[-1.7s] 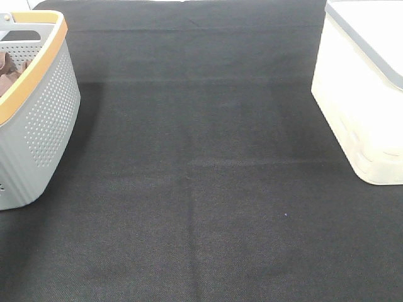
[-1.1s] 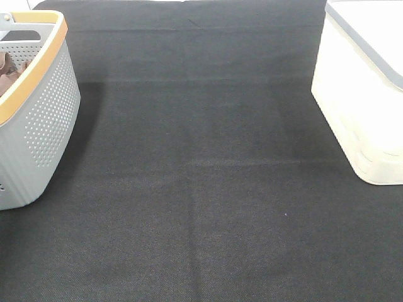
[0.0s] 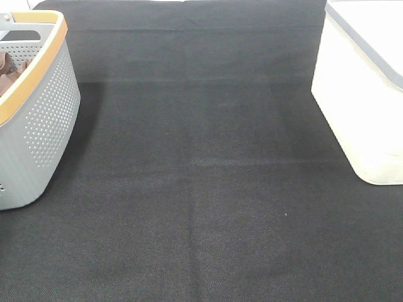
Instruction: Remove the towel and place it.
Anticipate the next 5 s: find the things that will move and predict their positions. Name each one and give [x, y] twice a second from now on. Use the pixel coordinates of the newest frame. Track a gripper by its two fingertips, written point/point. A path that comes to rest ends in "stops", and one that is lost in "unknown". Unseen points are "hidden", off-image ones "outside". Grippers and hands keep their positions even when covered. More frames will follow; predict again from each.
brown towel: [6, 81] [6, 81] [6, 81] [6, 81] [6, 79] [9, 62] [33, 28] [89, 21] [192, 40] [213, 34] [225, 40]
right gripper: outside outside outside outside outside outside outside outside [359, 101]/[359, 87] [276, 26]/[277, 13] [207, 19]/[209, 10]

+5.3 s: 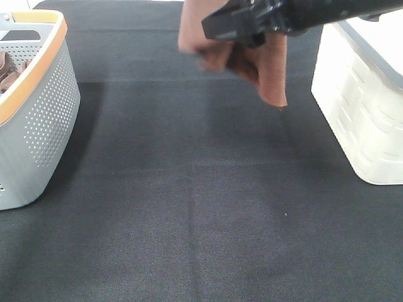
brown towel: [237, 35] [233, 35] [232, 28] [242, 20] [242, 18] [239, 23] [229, 34] [209, 49] [221, 61] [213, 49] [208, 42]
right gripper: [205, 33]/[209, 24] [208, 29]/[217, 25] [208, 26]/[220, 25] [216, 22]/[227, 23] [222, 28]/[230, 25] [233, 29]/[236, 22] [247, 38]/[247, 31] [258, 62]/[259, 56] [289, 29]/[287, 23] outside outside

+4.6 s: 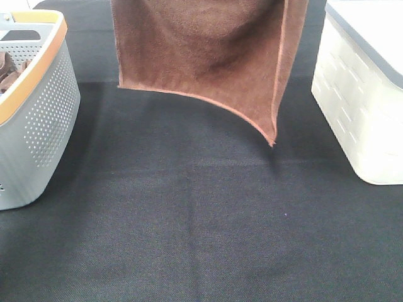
brown towel: [211, 45] [207, 41] [203, 37] [199, 34] [204, 51] [208, 69] [210, 83] [207, 92] [205, 102] [204, 117] [206, 135]
left gripper: outside outside outside outside outside outside [138, 56]/[144, 54] [132, 78]/[138, 76] [125, 100]/[132, 98] [124, 133]/[131, 131] [121, 168]/[128, 166]
right gripper: outside outside outside outside outside outside [289, 80]/[293, 80] [285, 92]/[290, 93] [282, 105]/[287, 105] [285, 127]/[291, 126] [292, 162]/[298, 162]

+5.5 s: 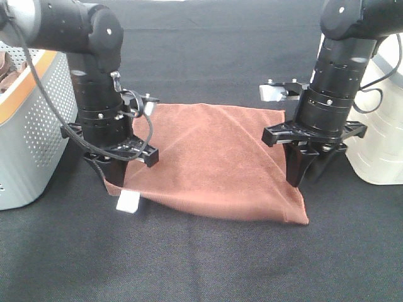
brown towel: [208, 161] [206, 170] stops
left gripper: [110, 188]/[118, 187] [88, 193]/[121, 207] [80, 153]/[122, 165] [15, 56]/[51, 69] outside outside outside outside outside outside outside
right gripper: [293, 186]/[315, 181] [291, 191]/[325, 185] [281, 182]/[318, 180] [292, 127]/[329, 126] [340, 150]/[354, 156] outside outside outside outside outside outside

